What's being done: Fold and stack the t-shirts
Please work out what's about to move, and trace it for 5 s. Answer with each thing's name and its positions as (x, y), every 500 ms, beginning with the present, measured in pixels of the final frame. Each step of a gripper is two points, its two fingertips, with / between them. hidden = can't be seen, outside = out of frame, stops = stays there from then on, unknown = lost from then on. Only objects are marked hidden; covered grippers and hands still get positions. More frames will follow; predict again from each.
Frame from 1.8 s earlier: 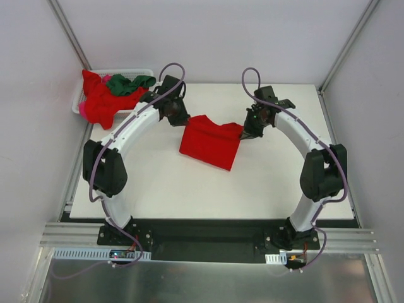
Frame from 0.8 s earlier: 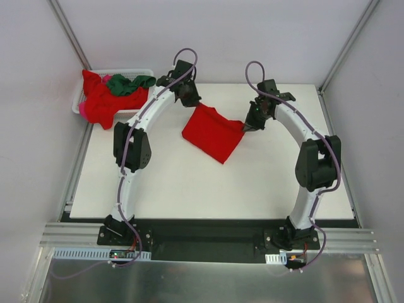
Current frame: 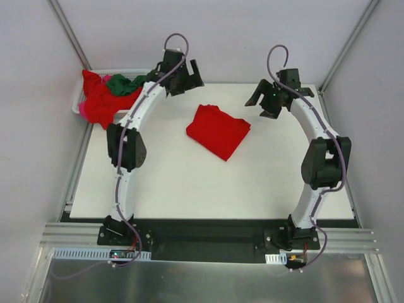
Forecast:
folded red t-shirt: (218, 132) (218, 132) (220, 134) (221, 137) (222, 138) stops
robot's left gripper: (185, 91)/(204, 85) (188, 122)/(192, 121) (194, 140)/(198, 140) (186, 138)/(192, 136) (180, 131)/(184, 129) (187, 124)/(191, 122) (176, 123)/(183, 119) (183, 131)/(188, 128) (197, 127)/(201, 125) (180, 122)/(186, 118) (205, 129)/(216, 125)
robot's right gripper: (246, 106)/(260, 115) (233, 137)/(235, 138) (235, 131)/(238, 133) (231, 126)/(244, 129) (228, 135)/(246, 138) (211, 122)/(228, 125) (212, 134)/(229, 138) (218, 144)/(236, 145) (218, 143)/(237, 145) (206, 112)/(224, 114) (241, 132)/(260, 138)

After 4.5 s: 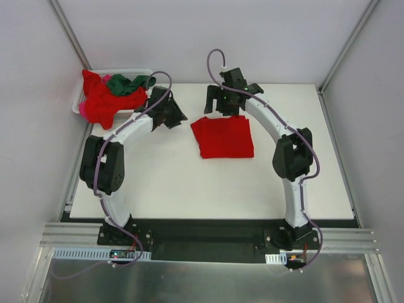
folded red t-shirt: (225, 138) (225, 138) (220, 136) (219, 134) (218, 134) (218, 134) (219, 134) (221, 136) (241, 136) (266, 127) (281, 116)
robot's left gripper: (181, 123)/(186, 119) (209, 127)/(220, 122) (206, 132)/(215, 128) (196, 125)/(210, 121) (158, 146)/(175, 137) (156, 153)/(172, 142) (152, 158)/(169, 146) (151, 155)/(168, 143) (147, 151)/(165, 140) (143, 141)/(162, 130) (141, 135)/(161, 125)
robot's right gripper: (205, 113)/(223, 115) (244, 132)/(263, 139) (234, 136)/(253, 142) (228, 134)/(248, 139) (203, 118)/(222, 121) (221, 138)/(241, 139) (211, 131)/(230, 134) (215, 141)/(234, 143) (234, 141)/(253, 145) (268, 123)/(286, 128) (284, 111)/(301, 117)

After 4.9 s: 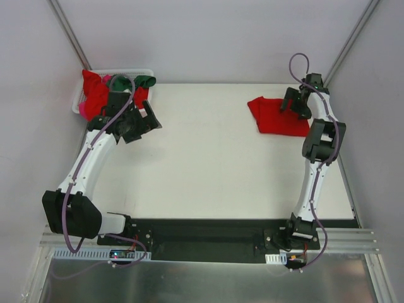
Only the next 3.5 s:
folded red t-shirt: (280, 116) (285, 115) (289, 114) (296, 105) (299, 102) stops
robot's left gripper: (141, 136)/(161, 125) (141, 133)/(161, 123) (135, 141)/(156, 130) (132, 141)/(152, 129) (130, 130)/(151, 119) (135, 133)/(155, 123) (137, 138)/(157, 127) (137, 137)/(157, 126)
robot's right gripper: (282, 112)/(299, 118) (287, 95)/(301, 105) (271, 113)/(282, 126) (280, 100)/(290, 114) (285, 92)/(298, 103) (286, 108)/(305, 117) (284, 130)/(302, 143) (279, 131)/(297, 144)

